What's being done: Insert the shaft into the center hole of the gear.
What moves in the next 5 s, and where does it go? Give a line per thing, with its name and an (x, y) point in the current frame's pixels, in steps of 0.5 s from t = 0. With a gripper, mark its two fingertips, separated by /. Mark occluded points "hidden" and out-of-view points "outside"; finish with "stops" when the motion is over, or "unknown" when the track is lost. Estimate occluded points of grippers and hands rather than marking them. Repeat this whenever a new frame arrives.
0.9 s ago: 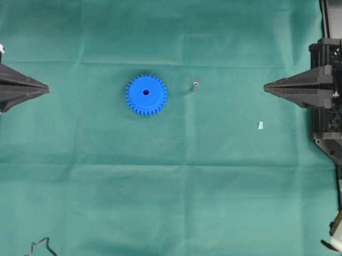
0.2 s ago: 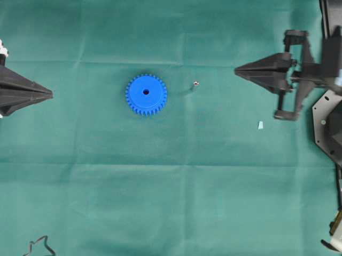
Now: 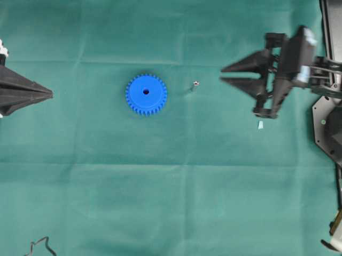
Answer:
small metal shaft: (195, 86) (195, 86) (195, 86) (194, 86) (193, 84) (190, 81) (163, 83) (145, 84) (145, 85) stops
robot's right gripper: (220, 83)/(223, 65) (197, 89)/(205, 65) (192, 93)/(200, 71) (194, 87)/(196, 83) (194, 84)/(196, 79) (193, 82)/(195, 76) (165, 84)/(166, 79) (147, 85)/(148, 79) (148, 90)/(149, 85) (146, 90)/(147, 85) (145, 88)/(147, 82)

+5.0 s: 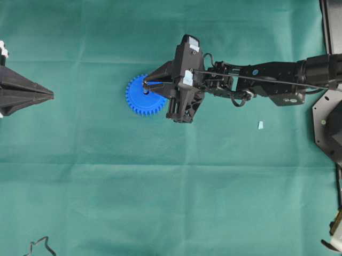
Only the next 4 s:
robot's right gripper: (145, 88)/(147, 82) (145, 86)/(147, 81) (147, 89)/(148, 84) (145, 92)/(147, 87) (144, 93)/(146, 88) (145, 94)/(146, 89) (140, 104)/(148, 76) (141, 88)/(148, 57) (181, 85)/(187, 52)

